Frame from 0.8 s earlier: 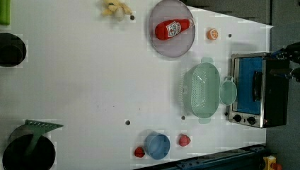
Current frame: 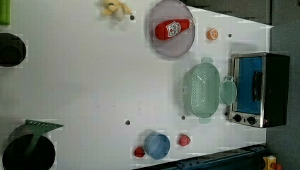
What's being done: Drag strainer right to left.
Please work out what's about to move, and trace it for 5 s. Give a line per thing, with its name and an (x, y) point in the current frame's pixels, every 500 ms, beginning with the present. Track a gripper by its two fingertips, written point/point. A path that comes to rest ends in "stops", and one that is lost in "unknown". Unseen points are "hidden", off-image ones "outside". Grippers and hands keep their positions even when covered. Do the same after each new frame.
green strainer: (201, 91) (201, 91) (201, 91) (201, 91) (200, 90) (193, 90) (181, 91) (171, 91) (163, 90) (153, 89) (138, 90)
robot gripper: outside outside outside (193, 80)/(194, 99) (191, 83)/(191, 102) (181, 83)/(181, 103) (164, 84)/(166, 105) (154, 83)/(156, 104) (148, 81)/(150, 104) (138, 80)/(139, 104) (120, 81)/(122, 106)

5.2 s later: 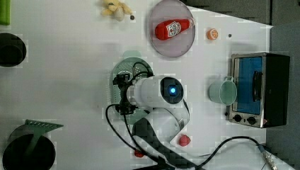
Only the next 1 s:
green strainer: (132, 90) (124, 92) (123, 92)
robot gripper: (113, 82)/(115, 107) (103, 82)/(105, 107) (116, 89)/(119, 111)

